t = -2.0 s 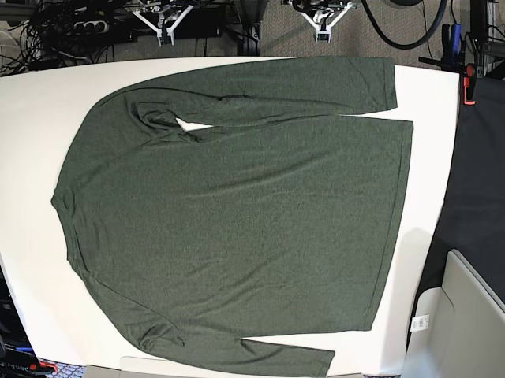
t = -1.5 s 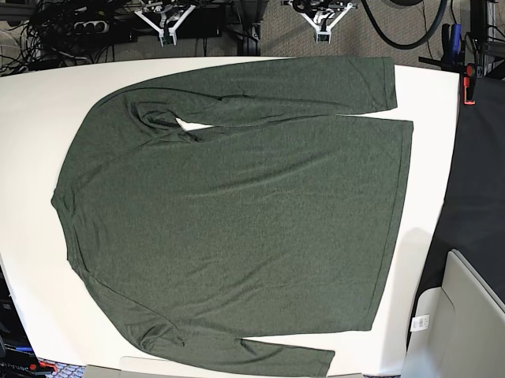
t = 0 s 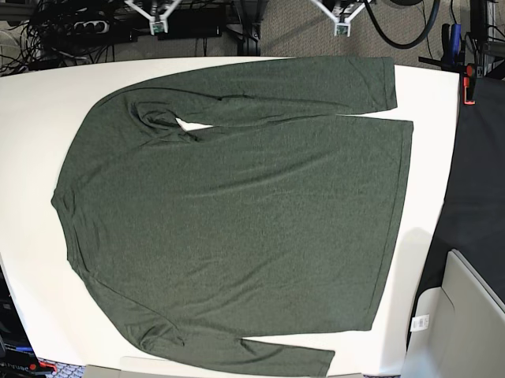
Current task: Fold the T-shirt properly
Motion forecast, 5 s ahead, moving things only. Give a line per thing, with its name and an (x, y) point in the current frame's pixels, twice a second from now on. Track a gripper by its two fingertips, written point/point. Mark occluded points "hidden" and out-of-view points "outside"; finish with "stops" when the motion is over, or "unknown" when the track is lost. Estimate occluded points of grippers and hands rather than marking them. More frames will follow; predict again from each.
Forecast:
robot's left gripper: (333, 12)/(333, 12) (358, 16)/(358, 16) (381, 48)/(381, 48) (388, 61)/(388, 61) (389, 69)/(389, 69) (373, 72)/(364, 74) (371, 72)/(360, 75) (370, 80)/(361, 82) (366, 80)/(365, 80) (367, 84)/(366, 84) (378, 86)/(378, 86)
robot's right gripper: (164, 8)/(163, 8) (141, 15)/(140, 16) (109, 36)/(108, 37) (107, 51)/(106, 51) (106, 58)/(105, 58) (106, 63)/(104, 63) (106, 65)/(104, 66) (103, 66)/(101, 66) (96, 71)/(91, 71) (95, 83)/(79, 80) (109, 94)/(95, 89)

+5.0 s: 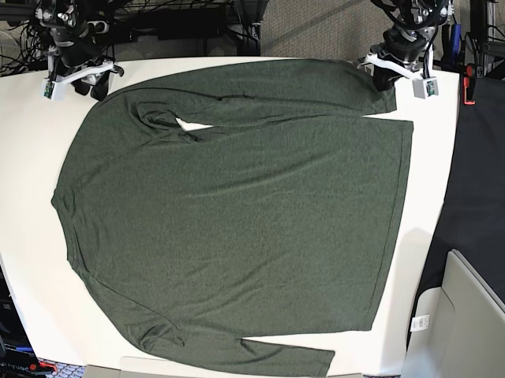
dark green long-sleeve T-shirt: (234, 211) (234, 211) (233, 211) (231, 207) (221, 200) (218, 205) (217, 213) (216, 218) stops
robot's left gripper: (378, 86)/(378, 86) (377, 86)/(377, 86) (377, 86)/(377, 86) (378, 81)/(377, 81) (389, 80)/(389, 80) (394, 126)/(393, 126) (393, 153)/(392, 154) (391, 135)/(386, 137) (394, 96)/(380, 101) (383, 104)/(370, 111) (378, 115)/(367, 123)
robot's right gripper: (109, 94)/(95, 89) (112, 111)/(101, 104) (114, 122)/(109, 118) (99, 89)/(98, 89) (89, 79)/(89, 79) (85, 119)/(84, 119) (83, 147)/(82, 146) (91, 138)/(85, 131) (93, 123)/(84, 115) stops

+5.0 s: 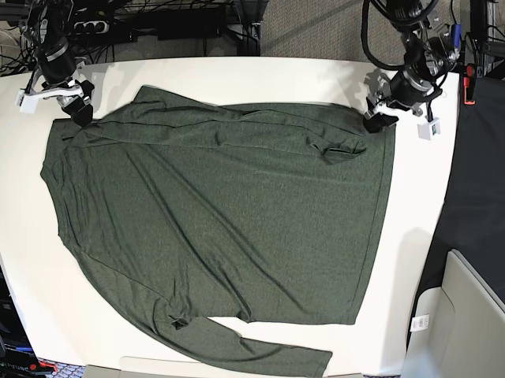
dark green long-sleeve T-shirt: (216, 218) (217, 217) (218, 214) (219, 213) (219, 213) (221, 193) (223, 186) (219, 208) (216, 223) stops
robot's left gripper: (378, 115)/(367, 123) (374, 117)/(373, 117) (379, 97)/(378, 98) (380, 96)/(379, 97) (380, 96)/(379, 97) (398, 84)/(397, 84) (406, 88)/(405, 88) (411, 147)/(410, 147) (409, 174)/(409, 174) (400, 184)/(400, 184) (404, 163)/(397, 169)
robot's right gripper: (93, 121)/(84, 113) (93, 119)/(84, 111) (86, 117)/(78, 109) (81, 139)/(72, 125) (80, 127)/(80, 126) (71, 95)/(71, 95) (69, 108)/(69, 107) (64, 139)/(64, 138) (63, 166)/(63, 166) (63, 178)/(63, 178) (58, 171)/(57, 164)

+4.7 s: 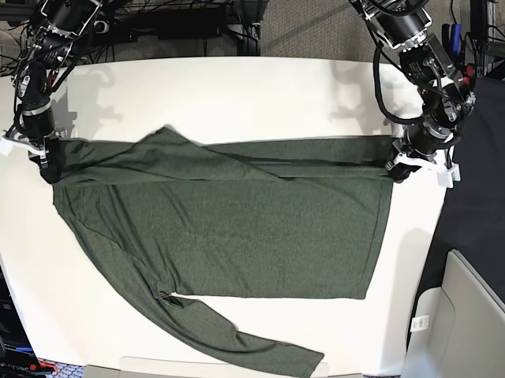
robot's left gripper: (394, 175)/(394, 175) (407, 149)/(400, 154) (380, 130)/(371, 136) (369, 149)/(361, 156) (367, 150)/(366, 151) (374, 140)/(373, 141) (373, 140)/(373, 141) (373, 140)/(372, 140) (369, 134)/(369, 135) stops
robot's right gripper: (58, 181)/(58, 179) (60, 156)/(58, 149) (64, 152)/(62, 146) (64, 151)/(63, 145) (67, 146)/(65, 139) (69, 141)/(68, 135) (60, 148)/(61, 142) (44, 131)/(42, 127) (27, 123)/(25, 115) (29, 142)/(27, 133) (57, 159)/(55, 150)

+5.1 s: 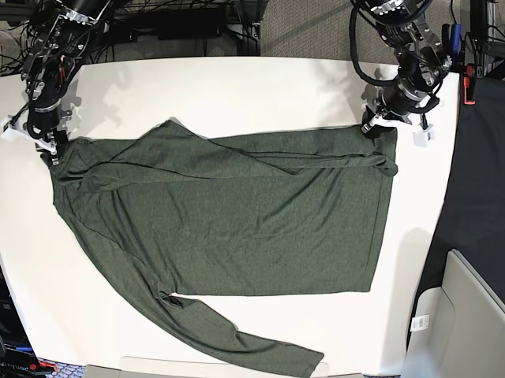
dark green long-sleeve T-shirt: (218, 221) (218, 221) (218, 211) (218, 202) (220, 189) (221, 179) (220, 173) stops
robot's left gripper: (366, 132)/(366, 132) (366, 132)/(365, 132) (372, 132)/(371, 133) (376, 112)/(375, 113) (378, 92)/(377, 93) (385, 85)/(384, 86) (385, 82)/(384, 83) (387, 81)/(382, 84) (411, 67)/(403, 71) (428, 102)/(420, 107) (403, 168)/(395, 173)
robot's right gripper: (61, 160)/(59, 150) (63, 167)/(61, 157) (64, 147)/(63, 146) (51, 117)/(50, 116) (51, 103)/(51, 101) (43, 95)/(43, 93) (39, 90)/(39, 89) (40, 92)/(40, 80) (25, 81)/(25, 70) (0, 96)/outside (8, 164)/(0, 154)

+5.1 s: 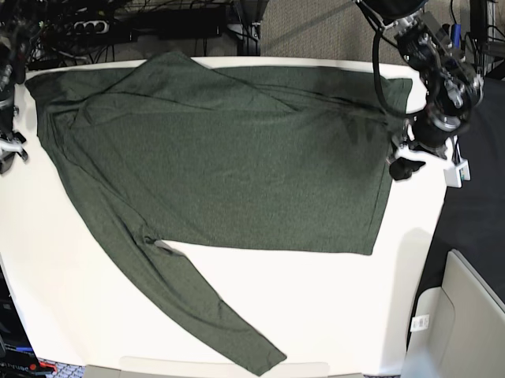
robot's left gripper: (400, 176)/(392, 180) (381, 198)/(373, 203) (383, 229)/(371, 235) (373, 237)/(360, 242) (371, 233)/(359, 237) (355, 232)/(354, 232) (356, 234)/(356, 234) (366, 232)/(366, 232) (372, 226)/(371, 226) (381, 229)/(369, 232) (357, 220)/(341, 220)
robot's right gripper: (15, 177)/(6, 168) (63, 227)/(48, 224) (71, 236)/(56, 234) (70, 235)/(55, 234) (71, 235)/(57, 234) (76, 235)/(61, 233) (78, 229)/(64, 226) (91, 231)/(77, 229) (99, 232)/(75, 228) (105, 229)/(81, 225) (105, 229)/(82, 225)

